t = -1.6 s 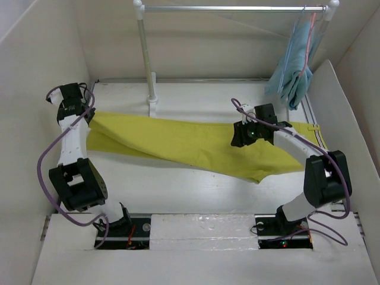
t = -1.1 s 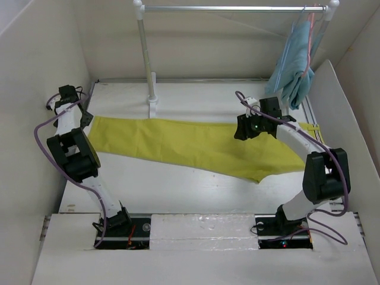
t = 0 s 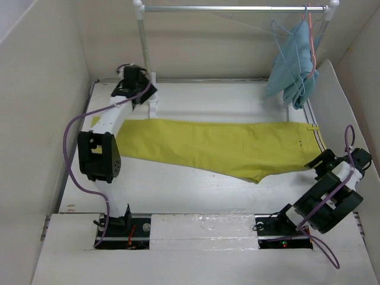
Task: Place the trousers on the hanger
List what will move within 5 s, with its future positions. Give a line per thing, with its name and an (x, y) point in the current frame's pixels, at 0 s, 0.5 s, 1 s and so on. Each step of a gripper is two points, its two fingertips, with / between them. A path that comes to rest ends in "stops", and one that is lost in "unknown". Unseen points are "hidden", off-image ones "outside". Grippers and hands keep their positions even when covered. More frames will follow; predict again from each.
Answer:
yellow trousers: (214, 146) (213, 146) (208, 146) (203, 141) (198, 137) (195, 143) (184, 151) (173, 157) (167, 163) stops
robot's left gripper: (149, 97)/(155, 91) (195, 129)/(199, 127) (190, 138)/(192, 138) (173, 152)/(174, 152) (198, 168)/(199, 167) (222, 178)/(223, 178) (127, 115)/(129, 114) (97, 102)/(100, 98) (100, 161)/(110, 145) (111, 182)/(119, 161) (120, 176)/(121, 174)
robot's right gripper: (306, 165)/(315, 177) (312, 155)/(317, 164) (304, 152)/(304, 152) (269, 131)/(269, 131) (284, 102)/(284, 102) (275, 99)/(275, 99) (187, 107)/(187, 107) (131, 166)/(137, 154) (208, 149)/(211, 145) (204, 150)/(208, 142) (210, 148)/(215, 140)

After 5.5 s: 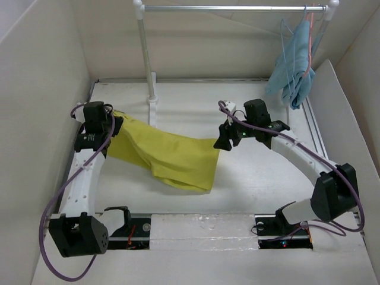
yellow trousers: (163, 155) (160, 157) (161, 157) (165, 154) (168, 149) (166, 152) stops
blue wire hanger: (289, 56) (289, 56) (289, 56) (289, 56) (289, 56) (289, 56) (289, 56) (289, 56) (284, 54) (284, 51) (288, 46)
robot's left gripper: (120, 121)/(121, 118) (96, 169)/(100, 150) (129, 127)/(139, 116) (125, 149)/(133, 137) (132, 128)/(135, 124) (134, 151)/(137, 148) (193, 96)/(194, 95) (211, 137)/(217, 137) (212, 138)/(217, 139) (211, 138)/(217, 139) (224, 101)/(236, 103)
robot's right gripper: (213, 146)/(218, 139) (214, 151)/(222, 142) (208, 178)/(215, 172) (223, 156)/(223, 156) (223, 149)/(224, 148) (220, 166)/(220, 166) (249, 60)/(249, 60) (287, 49)/(297, 46) (282, 65)/(289, 64) (284, 70)/(284, 70) (295, 60)/(295, 60)

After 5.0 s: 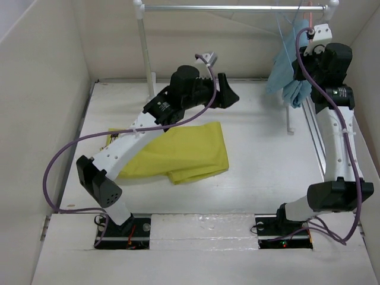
yellow trousers: (166, 153) (166, 153) (166, 153) (166, 153) (166, 153) (166, 153) (166, 153) (166, 153) (178, 151) (197, 151) (200, 152)
blue wire hanger: (289, 45) (266, 88) (255, 104) (251, 110) (245, 121) (232, 139) (225, 146) (224, 146) (218, 144) (203, 147) (202, 148)
robot's left gripper: (226, 97)/(239, 98) (246, 91)/(257, 91) (245, 102)/(254, 101) (244, 99)/(250, 98) (238, 121)/(239, 120) (234, 138)/(235, 138) (224, 140)/(225, 140) (223, 138)/(223, 138) (217, 136)/(218, 136) (195, 141)/(196, 141) (192, 143)/(193, 143)
robot's right gripper: (294, 62)/(294, 62) (268, 103)/(268, 103) (254, 116)/(254, 116) (251, 121)/(251, 121) (248, 135)/(261, 129) (242, 143)/(242, 143) (223, 147)/(226, 145) (220, 149)/(222, 148) (236, 133)/(236, 133) (255, 151)/(255, 151) (260, 146)/(260, 146)

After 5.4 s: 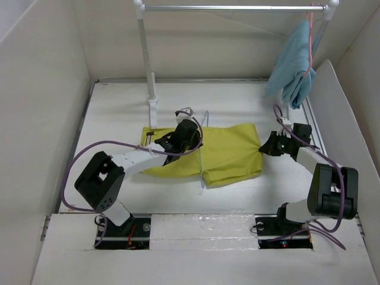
yellow trousers: (202, 153) (211, 140) (220, 127) (223, 121) (215, 128) (213, 126) (216, 114) (235, 96) (260, 83) (249, 98) (244, 98)
blue wire hanger: (201, 148) (206, 127) (211, 105) (214, 93) (214, 95) (217, 91) (225, 79) (242, 63) (262, 50) (258, 60) (254, 59)
robot's left gripper: (201, 139)/(202, 139) (208, 129)/(209, 128) (216, 85)/(217, 85) (217, 84)/(218, 84) (217, 86)/(219, 86) (219, 86)/(221, 86) (217, 78)/(221, 78) (204, 51)/(230, 50) (194, 75)/(218, 74) (187, 72)/(211, 71) (189, 81)/(213, 80)
robot's right gripper: (260, 149)/(260, 149) (248, 137)/(258, 134) (217, 115)/(226, 107) (205, 110)/(211, 105) (213, 114)/(220, 108) (203, 110)/(208, 106) (204, 102)/(204, 102) (233, 71)/(233, 71) (246, 60)/(246, 60) (241, 85)/(241, 85) (241, 63)/(241, 63)

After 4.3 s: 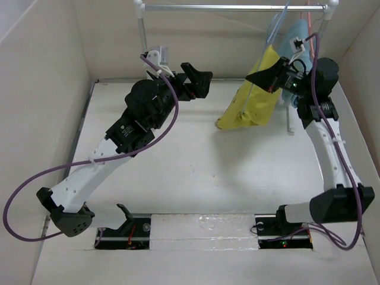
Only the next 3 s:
yellow trousers: (254, 94) (242, 103) (251, 86) (256, 83) stops
blue wire hanger: (263, 57) (251, 63) (263, 47) (269, 44) (271, 46) stops
robot's left gripper: (187, 73)/(211, 72) (188, 73)/(212, 72) (191, 90)/(214, 88) (192, 91)/(215, 89) (195, 92)/(218, 91) (197, 93)/(219, 91) (187, 101)/(207, 96)
robot's right gripper: (247, 75)/(247, 75) (238, 78)/(238, 78) (250, 51)/(250, 51) (255, 51)/(255, 51) (261, 53)/(261, 54) (269, 53)/(274, 57) (253, 82)/(267, 73)

